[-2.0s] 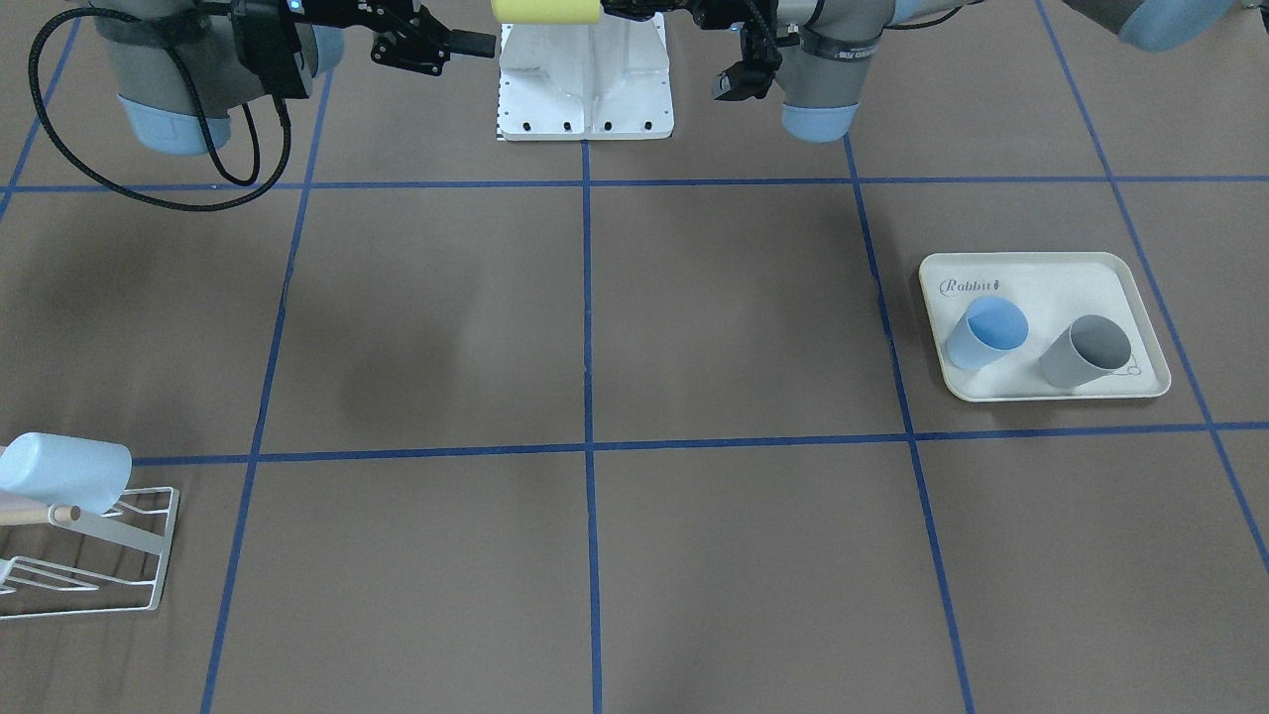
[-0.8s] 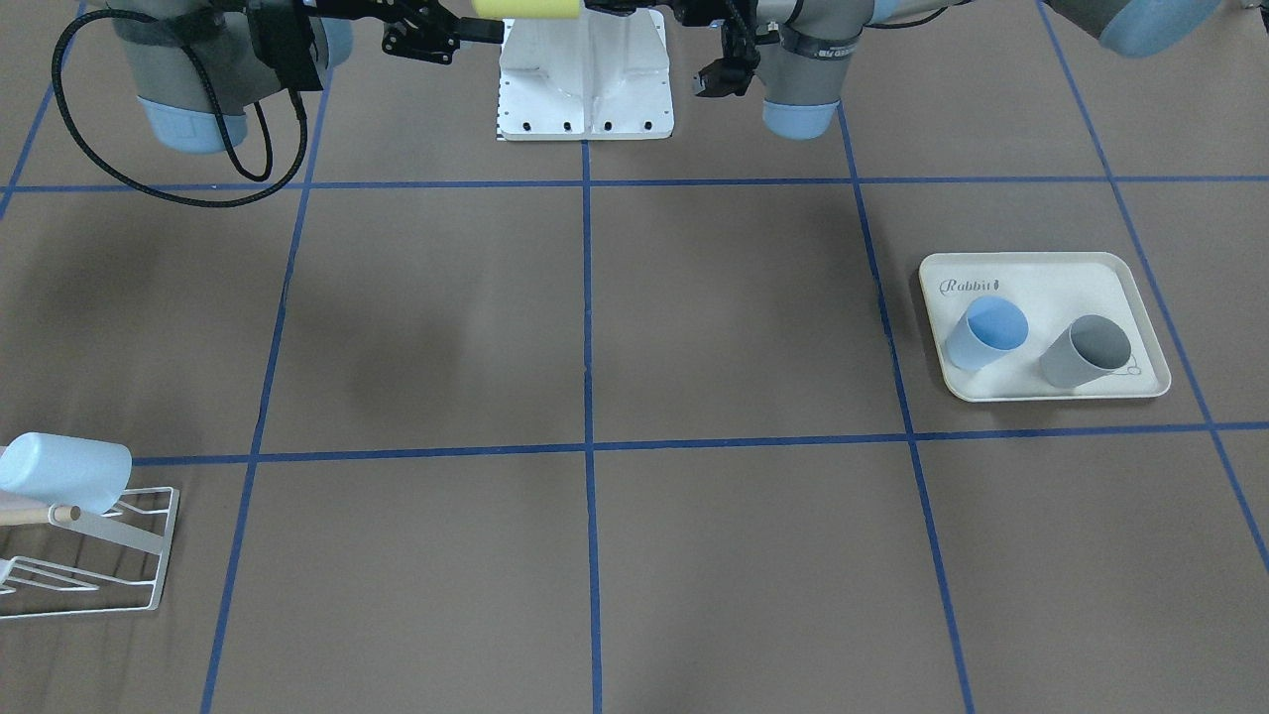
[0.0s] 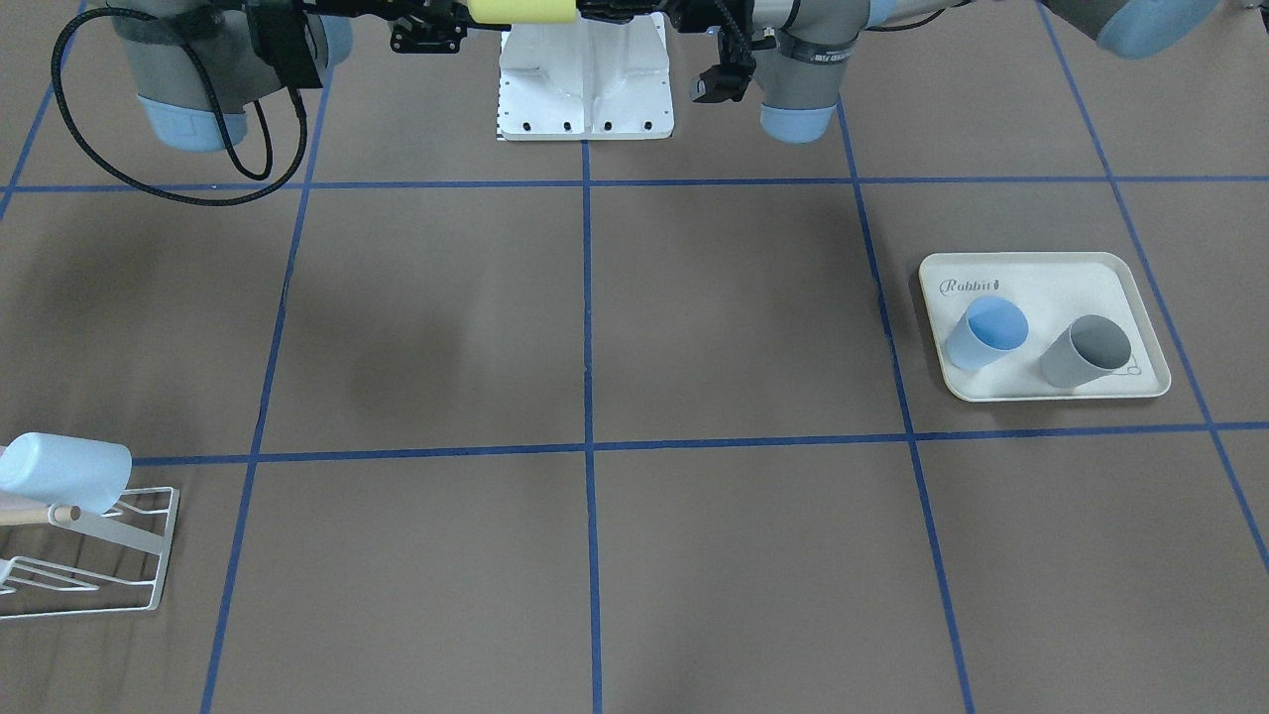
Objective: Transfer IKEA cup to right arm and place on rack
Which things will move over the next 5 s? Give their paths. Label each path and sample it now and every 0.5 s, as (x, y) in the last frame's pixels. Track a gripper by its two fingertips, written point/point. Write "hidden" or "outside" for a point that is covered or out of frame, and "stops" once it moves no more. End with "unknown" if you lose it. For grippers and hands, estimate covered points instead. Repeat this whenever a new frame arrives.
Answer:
yellow cup: (523, 6) (488, 32) (453, 57) (330, 173) (179, 319) (28, 464) (3, 512) (3, 535) (7, 554) (12, 567) (18, 565)
robot's left gripper: outside (553, 9)/outside (659, 94)/(683, 62) (737, 211)/(739, 176) (820, 304)/(796, 276) (960, 363)/(919, 348) (1088, 377)/(1034, 369) (1102, 369)/(1048, 362) (1102, 367)/(1047, 359) stops
robot's right gripper: outside/(516, 20) outside/(512, 20) (464, 6)/(467, 72) (314, 207)/(302, 259) (149, 357)/(101, 398) outside outside outside outside outside outside

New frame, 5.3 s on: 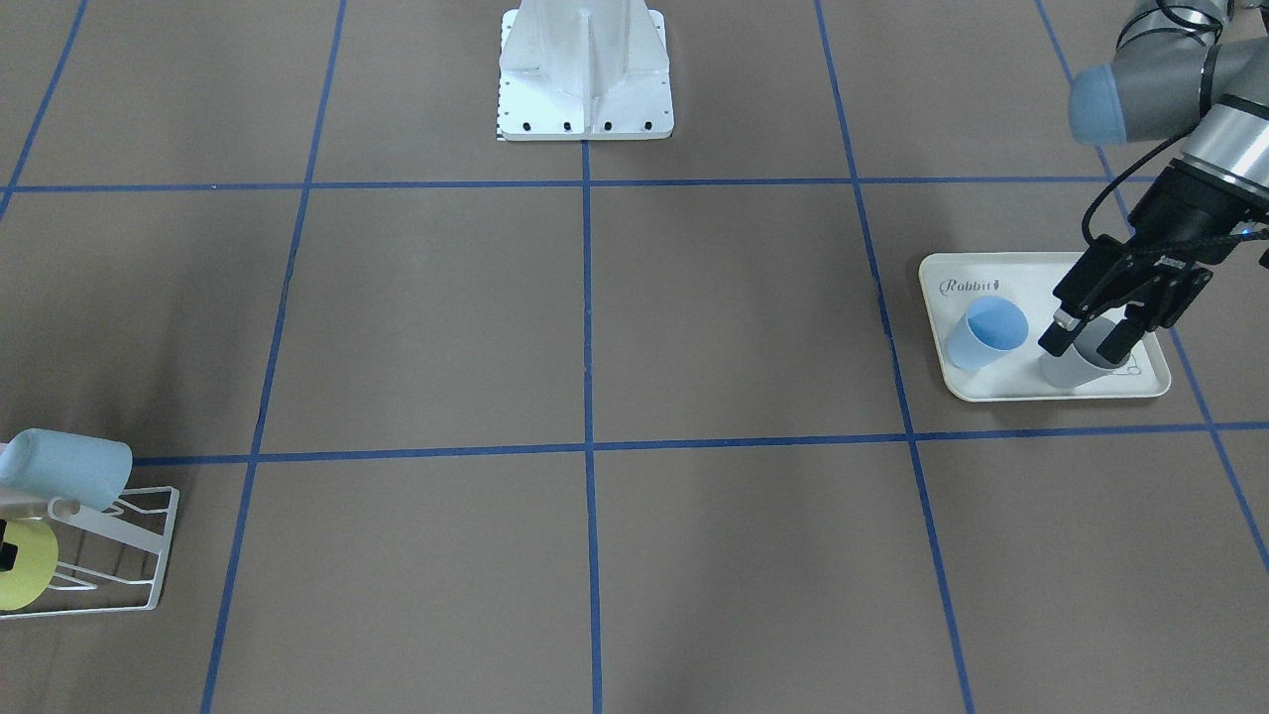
yellow cup: (22, 563) (30, 571) (39, 579) stops
grey cup: (1085, 351) (1085, 351) (1085, 351) (1085, 351) (1085, 351) (1085, 349) (1087, 342) (1088, 335) (999, 298) (871, 248) (749, 198)
robot's left gripper: (1103, 359)/(1049, 351) (1112, 357)/(1056, 350) (1187, 344)/(1117, 333) (1218, 327)/(1150, 323) (1182, 336)/(1127, 338) (1143, 339)/(1098, 342) (1100, 336)/(1088, 337) (1116, 329)/(1114, 329) (1126, 279)/(1124, 280) (999, 240)/(997, 240) (764, 196)/(761, 196)
robot's right gripper: (7, 562)/outside (35, 555)/outside (24, 558)/outside (0, 500)/outside (6, 454)/outside (9, 447)/outside (10, 444)/outside (11, 439)/outside (17, 419)/outside (118, 341)/(25, 362) (284, 271)/(210, 298)

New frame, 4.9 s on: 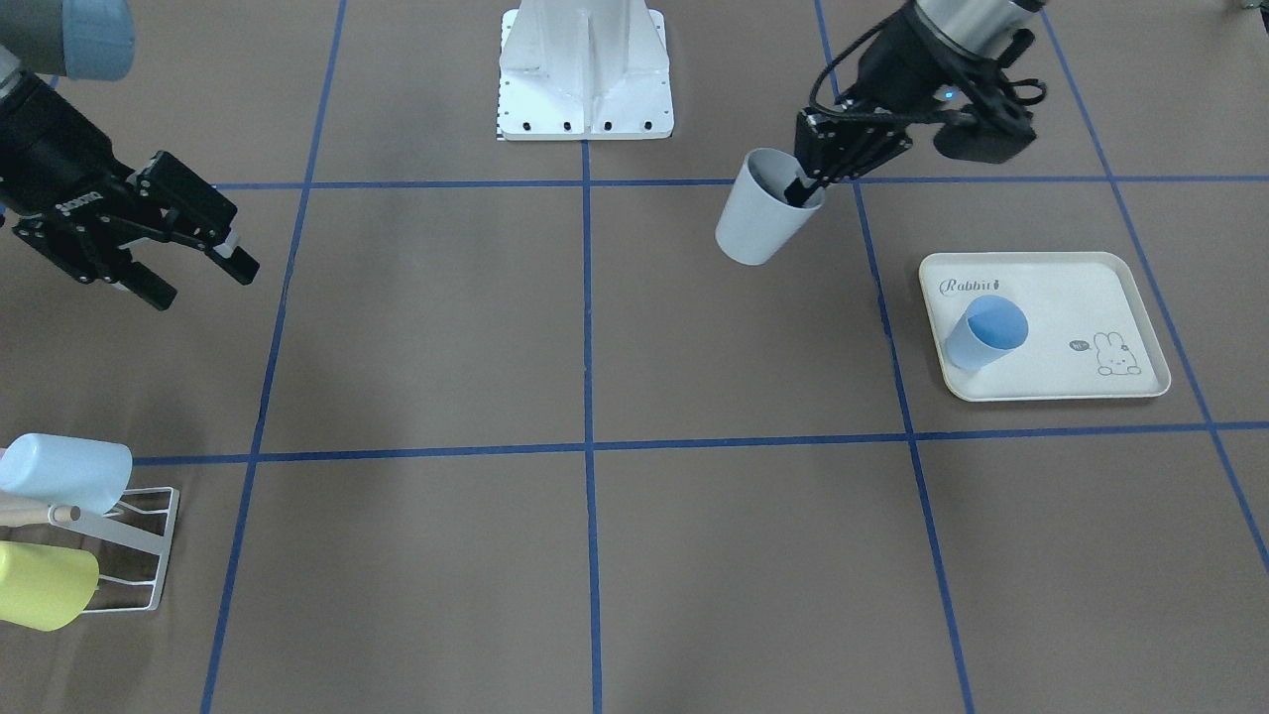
grey cup: (765, 206) (671, 158) (576, 109) (562, 92) (575, 85) (581, 69) (570, 47) (560, 39) (551, 31) (545, 24) (545, 19)
robot's left gripper: (796, 203)/(794, 203) (659, 164)/(657, 163) (584, 116)/(583, 115) (583, 109)/(582, 107) (588, 100)/(588, 98) (591, 77)/(591, 76) (575, 50)/(575, 49) (562, 33)/(562, 33) (558, 21)/(559, 21) (555, 11)/(556, 11) (554, 10)/(555, 9)
robot's right gripper: (255, 280)/(178, 305) (432, 218)/(374, 260) (490, 122)/(457, 186) (483, 70)/(468, 145) (482, 46)/(475, 126) (492, 11)/(493, 99) outside/(508, 76) outside/(523, 64) outside/(531, 57) stops

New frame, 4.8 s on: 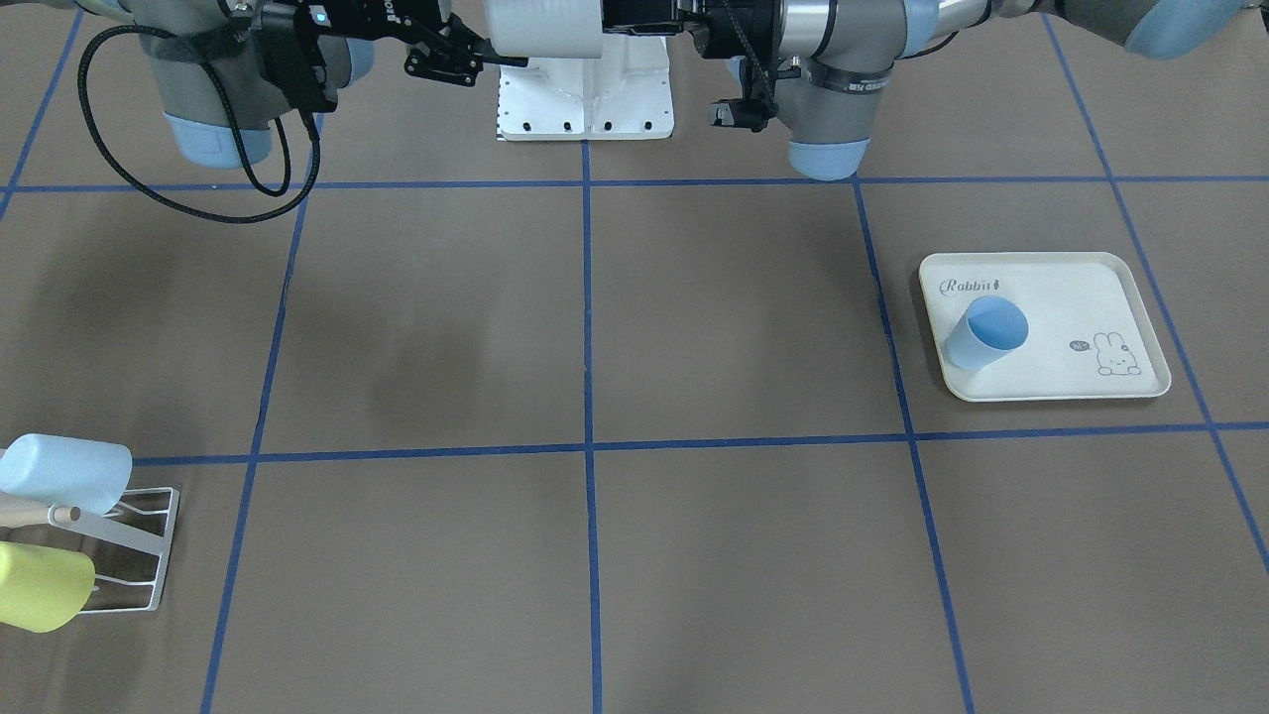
grey cup: (543, 20) (547, 19) (551, 18) (548, 22) (536, 37) (492, 139) hidden hidden hidden hidden hidden
robot's left gripper: (555, 10)/(555, 10) (554, 9)/(555, 9) (555, 12)/(557, 10) (573, 20)/(591, 0) (657, 85)/(690, 63) (752, 150)/(784, 118) (820, 243)/(815, 203) (902, 327)/(877, 293) (1021, 380)/(977, 354) (1096, 391)/(1048, 372) (1117, 387)/(1067, 369)
robot's right gripper: outside/(533, 55) outside/(535, 49) outside/(539, 40) outside/(535, 45) outside/(525, 58) (470, 93)/(473, 163) (351, 315)/(330, 364) (173, 507)/(116, 535) outside outside outside

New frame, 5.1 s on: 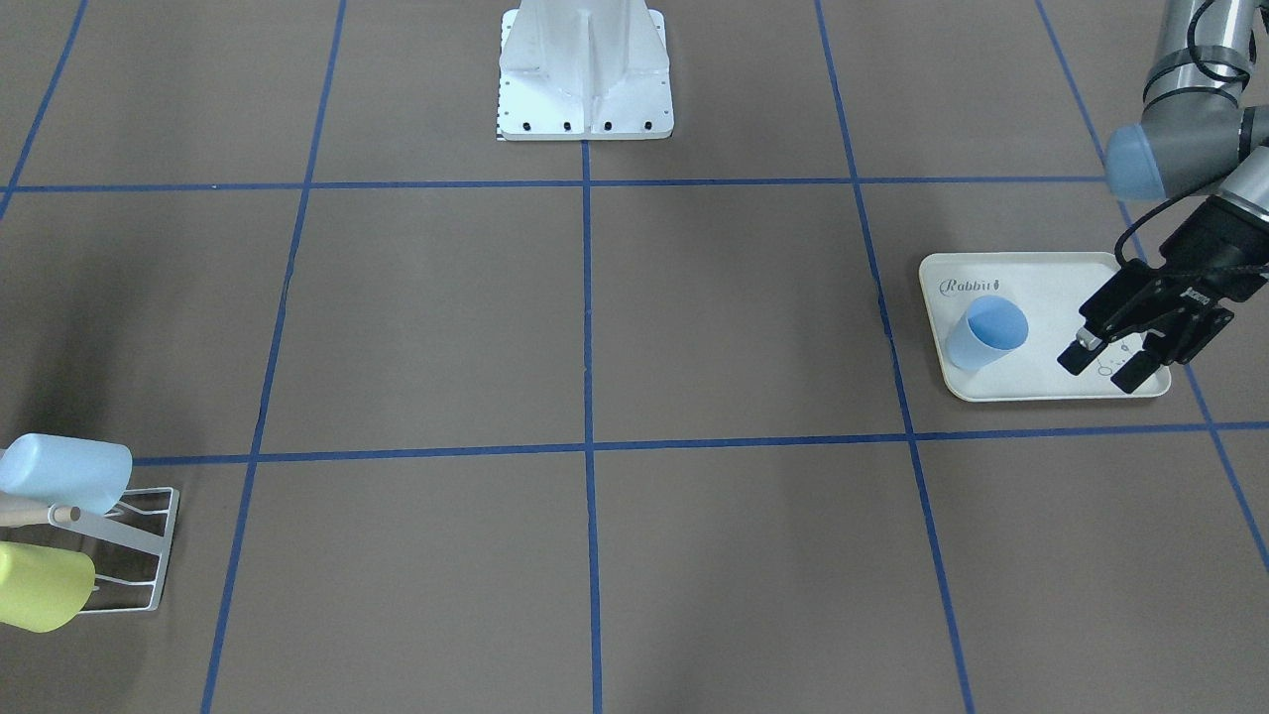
robot's left gripper: (1117, 387)/(1067, 369) (1120, 382)/(1070, 364) (1121, 379)/(1071, 360) (1120, 376)/(1070, 357) (1119, 374)/(1069, 353) (1118, 372)/(1068, 351) (1117, 371)/(1068, 351) (1123, 370)/(1073, 351) (1167, 374)/(1106, 358) (1149, 359)/(1090, 355) (1075, 338)/(1016, 336)

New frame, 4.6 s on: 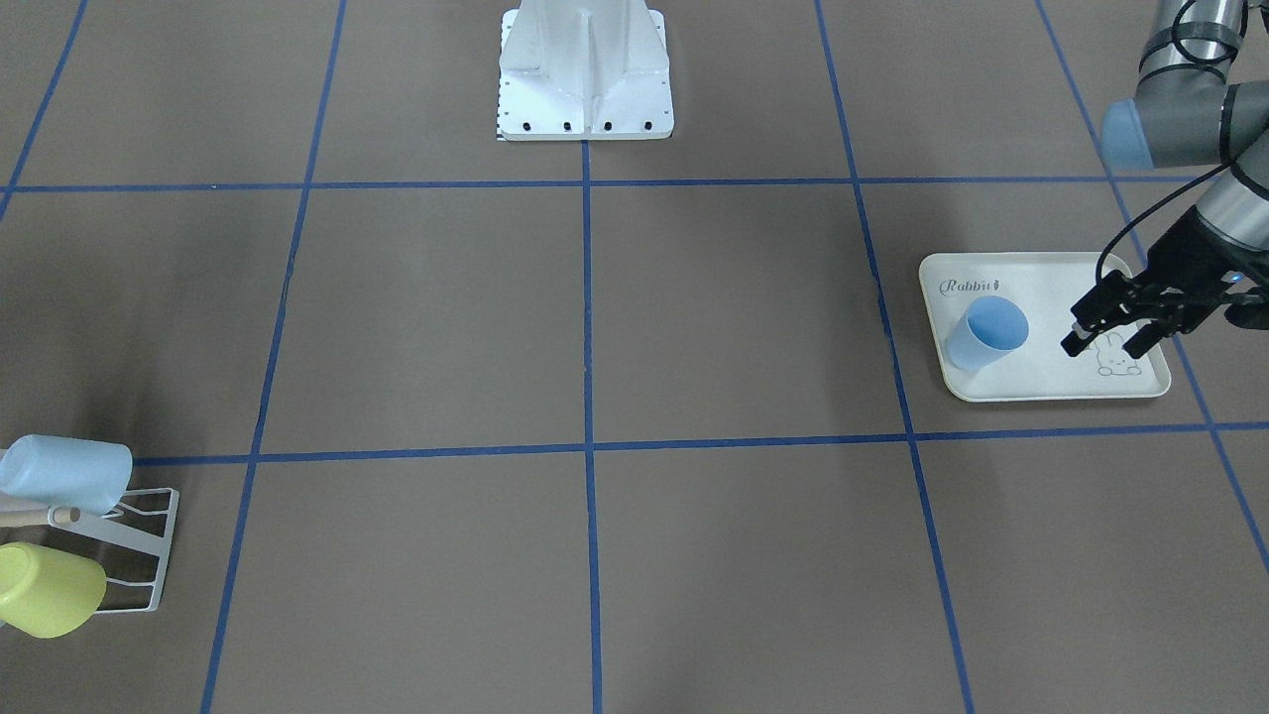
blue cup: (986, 333) (986, 333) (986, 333) (986, 333) (986, 333) (982, 327) (978, 319) (977, 295) (925, 272) (800, 267) (676, 262)
robot's left gripper: (1126, 353)/(1068, 350) (1064, 334)/(1004, 333) (1068, 315)/(1000, 313) (1079, 310)/(1009, 309) (1067, 322)/(999, 323) (1047, 328)/(1005, 329) (1009, 317)/(1006, 317) (1013, 297)/(1011, 297) (985, 264)/(982, 265) (843, 248)/(841, 249) (706, 249)/(704, 249)
robot's right gripper: outside outside outside outside outside outside (1, 428)/outside (7, 429)/outside (26, 425)/outside (162, 391)/(75, 410) (338, 364)/(251, 379)

